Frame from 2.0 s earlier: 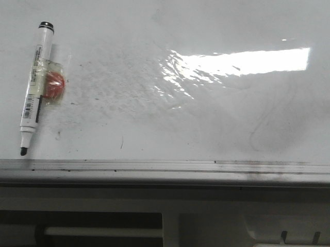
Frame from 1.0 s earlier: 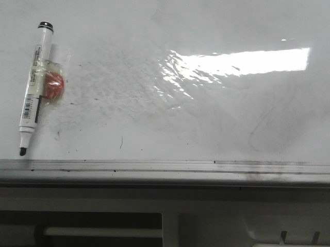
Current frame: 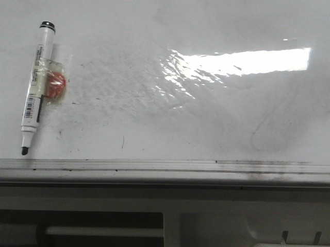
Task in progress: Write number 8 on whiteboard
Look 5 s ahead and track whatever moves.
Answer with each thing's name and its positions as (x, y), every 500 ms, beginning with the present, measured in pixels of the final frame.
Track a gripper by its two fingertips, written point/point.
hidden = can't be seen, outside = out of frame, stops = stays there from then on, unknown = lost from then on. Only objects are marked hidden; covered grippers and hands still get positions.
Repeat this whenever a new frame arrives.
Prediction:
white marker with taped red magnet: (38, 86) (38, 86) (38, 86) (47, 61) (78, 0) (95, 0) (98, 0) (217, 0) hidden hidden (253, 2)
black robot gripper: outside outside (39, 120)/(15, 128) (54, 99)/(41, 101) (89, 28)/(72, 28) (106, 36)/(93, 39) (111, 31)/(95, 33) outside outside outside (264, 6)/(242, 5)

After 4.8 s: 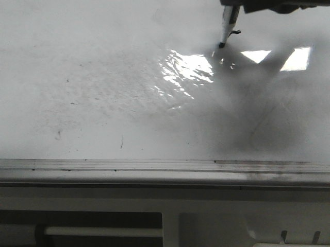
white marker with taped red magnet: (233, 0) (284, 6) (254, 0) (259, 0) (247, 0) (216, 0) (176, 0) (163, 0) (136, 6) (123, 39) (125, 42)
black robot gripper: (246, 4)/(224, 0) (291, 8)/(269, 13) (263, 3)/(240, 8) outside outside (169, 32)/(147, 39) (207, 35)/(174, 43) (206, 42)/(174, 46) (166, 51)/(145, 59) (143, 82)/(127, 87) (145, 84)/(130, 90)

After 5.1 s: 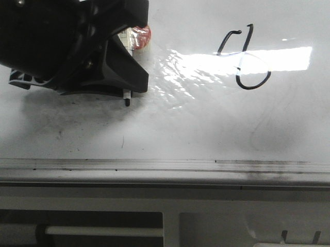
white marker with taped red magnet: (126, 41) (129, 47) (131, 50) stops
black robot gripper: (147, 83)/(131, 89) (167, 65)/(124, 85) (117, 34)/(74, 53) (24, 4)/(5, 9) outside outside outside outside outside outside outside

